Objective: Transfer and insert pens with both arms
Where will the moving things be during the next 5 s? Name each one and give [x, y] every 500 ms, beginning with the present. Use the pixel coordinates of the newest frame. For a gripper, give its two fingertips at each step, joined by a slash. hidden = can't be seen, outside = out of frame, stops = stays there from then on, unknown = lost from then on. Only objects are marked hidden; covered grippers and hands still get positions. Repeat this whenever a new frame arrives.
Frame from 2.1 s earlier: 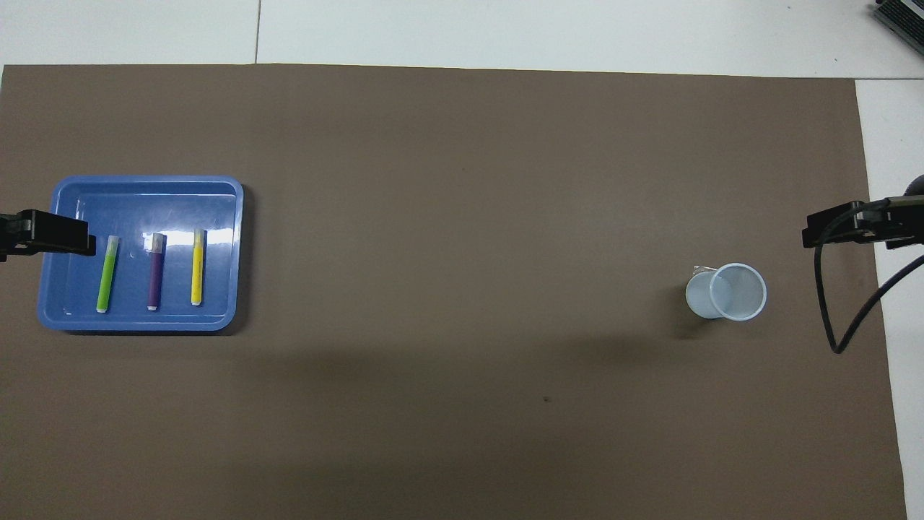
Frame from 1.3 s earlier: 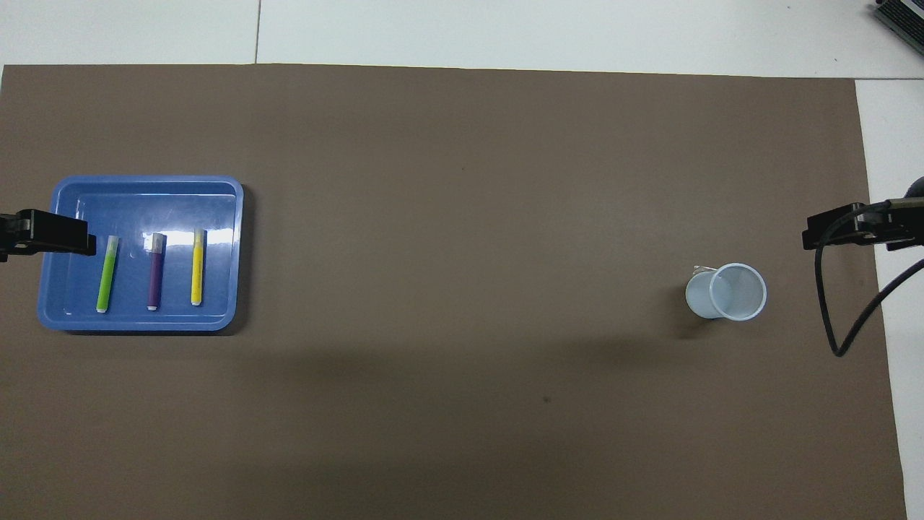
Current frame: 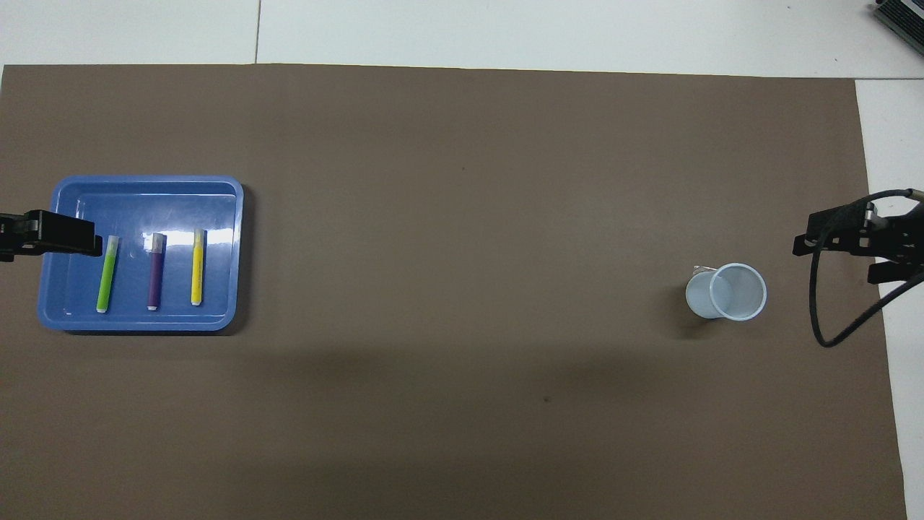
robot's left gripper: [92, 246]/[8, 251] [96, 248]/[13, 253] [103, 253]/[21, 259] [132, 262]/[58, 267] [158, 269]/[93, 274] [176, 261]/[117, 266] [200, 258]/[146, 262] [211, 257]/[165, 261] [213, 255]/[173, 258] [208, 255]/[189, 257] [206, 256]/[197, 257]
robot's right gripper: [871, 273]/[800, 247] [847, 272]/[774, 256] [843, 264]/[770, 252] [800, 265]/[725, 261] [765, 277]/[696, 273] [746, 284]/[682, 278] [740, 286]/[677, 280] [732, 288]/[668, 291] [749, 278]/[690, 292] [747, 282]/[687, 297] [723, 284]/[662, 300]

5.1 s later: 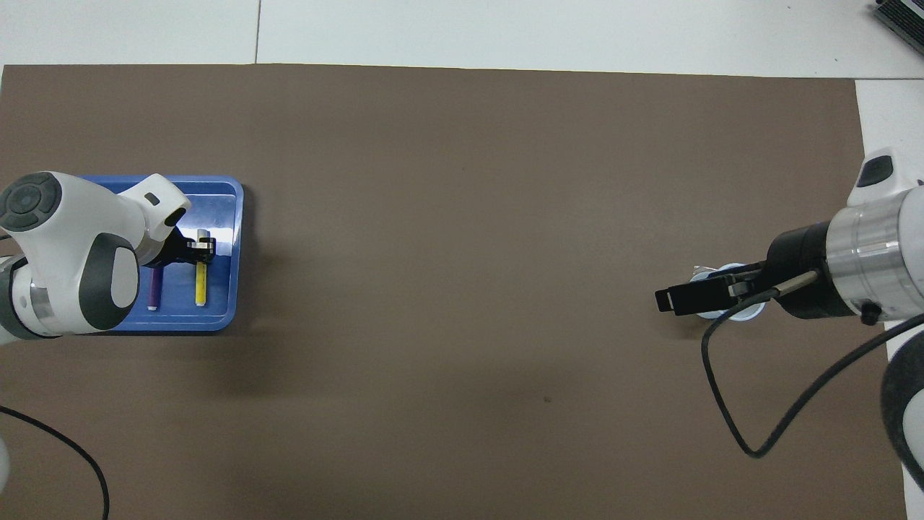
yellow pen: [202, 269] [190, 266] [213, 263] [250, 269] [286, 275] [308, 285] [316, 293] stops
robot's left gripper: [206, 256]/[197, 257] [192, 250]/[182, 252] [208, 240]/[201, 249] [242, 244]/[237, 256] [283, 266]/[280, 279] [300, 280]/[299, 293] [311, 289]/[310, 302] stops
robot's right gripper: [722, 285]/[661, 301] [685, 281]/[628, 298] [621, 309]/[560, 307] [562, 319]/[498, 307] [478, 308]/[421, 277] [389, 311]/[331, 278] [357, 307]/[299, 284] [351, 295]/[311, 280] [339, 286]/[325, 281] stops

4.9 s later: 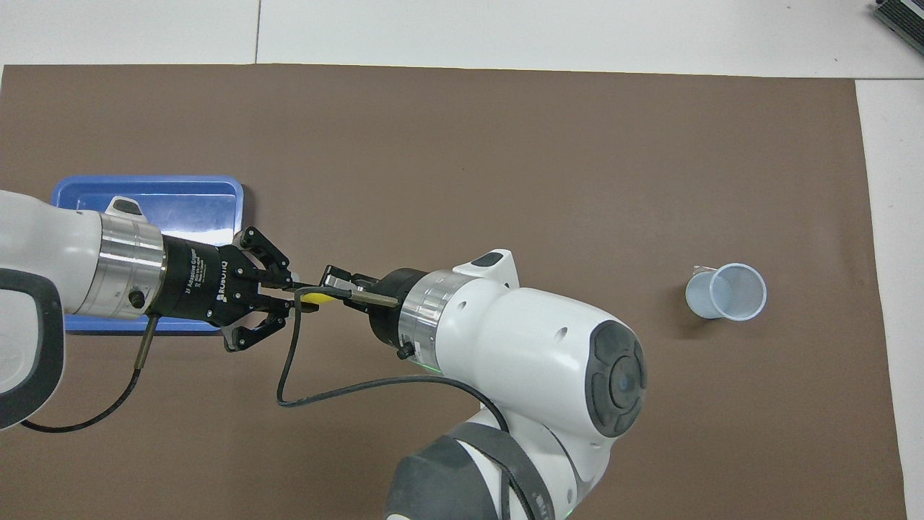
yellow pen: [318, 298] [326, 291] [373, 277] [504, 276] [627, 296] hidden hidden hidden hidden hidden hidden
robot's left gripper: [312, 291]/[311, 304] [312, 287]/[311, 312] [310, 284]/[307, 324] [304, 328]/[284, 361] [246, 343]/[216, 358] [158, 342]/[127, 346] [131, 320]/[106, 323] [139, 290]/[110, 292] [150, 267]/[117, 269] [159, 255]/[125, 256] [167, 257]/[136, 258]
robot's right gripper: [338, 285]/[326, 280] [342, 281]/[330, 276] [383, 264]/[372, 260] [516, 255]/[505, 255] [657, 274]/[647, 279] [728, 255]/[721, 266] [747, 266]/[741, 276] [742, 279]/[736, 288] [748, 276]/[733, 296] [736, 266]/[714, 293] [692, 278]/[666, 296]

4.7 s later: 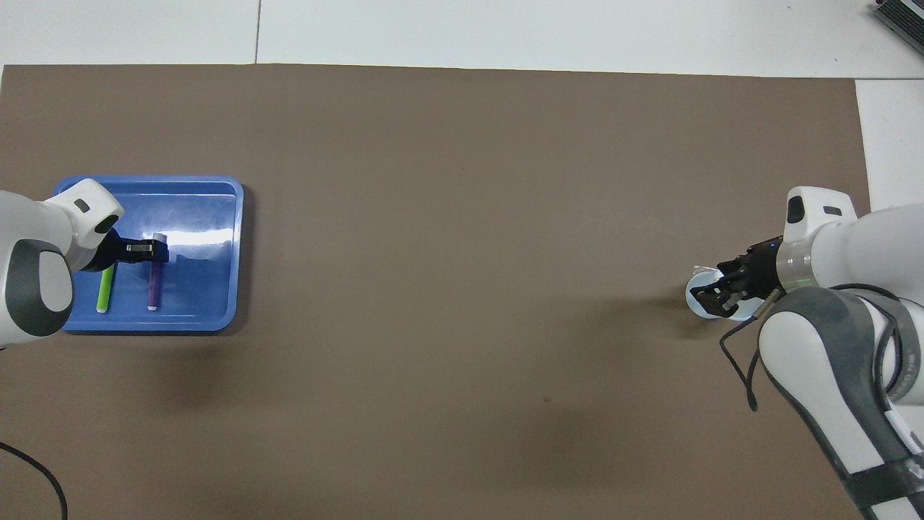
purple pen: [156, 272] [156, 272] [154, 272] [149, 272] [152, 269] [188, 258] [225, 254] [263, 277] [274, 285] stops
robot's left gripper: [163, 255]/[131, 256] [168, 258]/[138, 259] [157, 261]/[147, 261] [155, 266]/[146, 266] [155, 252]/[145, 256] [185, 246]/[178, 255] [221, 242]/[217, 254] [260, 271]/[257, 285] [267, 275]/[264, 289] stops
robot's right gripper: [718, 270]/[693, 293] [668, 285]/[641, 297] [591, 293]/[562, 293] [516, 276]/[486, 263] [471, 273]/[441, 255] [437, 276]/[403, 256] [374, 269]/[338, 245] [315, 273]/[271, 251] [297, 287]/[257, 271] [285, 280]/[269, 274] [284, 279]/[272, 275]

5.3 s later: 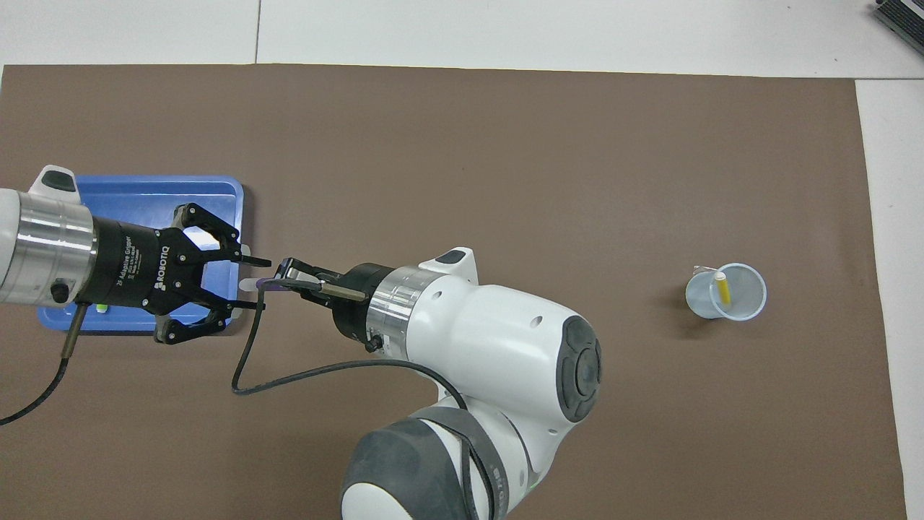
purple pen: [280, 283] [371, 295] [501, 311] [650, 308] hidden hidden hidden [719, 289] hidden hidden hidden
green pen: [107, 274] hidden [107, 274] [107, 274] [107, 274] [107, 274] [107, 274] [103, 274] [104, 273] [127, 272] [153, 263]
robot's left gripper: [263, 265]/[258, 303] [245, 276]/[232, 312] [155, 316]/[129, 328] [93, 310]/[58, 313] [78, 284]/[45, 282] [104, 269]/[76, 264] [104, 264]/[77, 257] [110, 262]/[85, 256] [103, 258]/[94, 256] [117, 262]/[107, 263] [148, 244]/[140, 250]
robot's right gripper: [292, 279]/[280, 274] [378, 288]/[367, 286] [503, 304]/[493, 307] [674, 290]/[665, 297] [743, 288]/[738, 298] [749, 284]/[744, 293] [745, 287]/[735, 304] [721, 279]/[704, 304] [670, 290]/[648, 309] [626, 304]/[596, 316] [577, 317]/[545, 319]

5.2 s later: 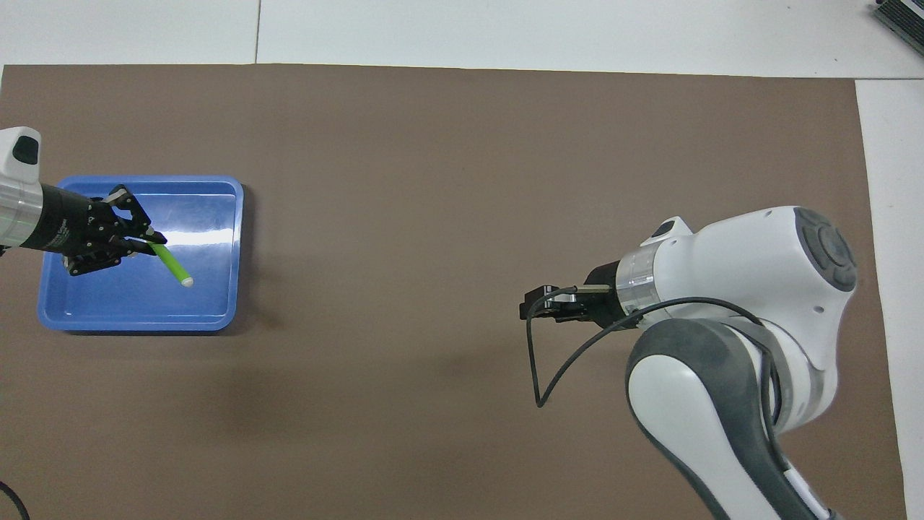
green pen: [165, 257] [217, 260] [269, 268] [289, 288] [289, 298] [289, 301] [288, 303] [287, 305] [289, 306] [336, 308] [383, 309]
robot's left gripper: [158, 238]/[152, 247] [206, 236]/[202, 248] [261, 260]/[259, 273] [279, 281]/[277, 294] [279, 291]/[277, 304] [278, 293]/[276, 307] [277, 296]/[274, 309] [276, 296]/[274, 310] [276, 299]/[273, 312] [277, 290]/[271, 322] [270, 268]/[253, 343]
robot's right gripper: [555, 315]/[522, 312] [470, 308]/[440, 291] [409, 290]/[380, 266] [331, 317]/[297, 297] [318, 302]/[289, 285] [313, 300]/[290, 286] [313, 301]/[289, 287] [309, 301]/[290, 289] [303, 300]/[292, 293] [303, 300]/[292, 294] [347, 295]/[337, 290]

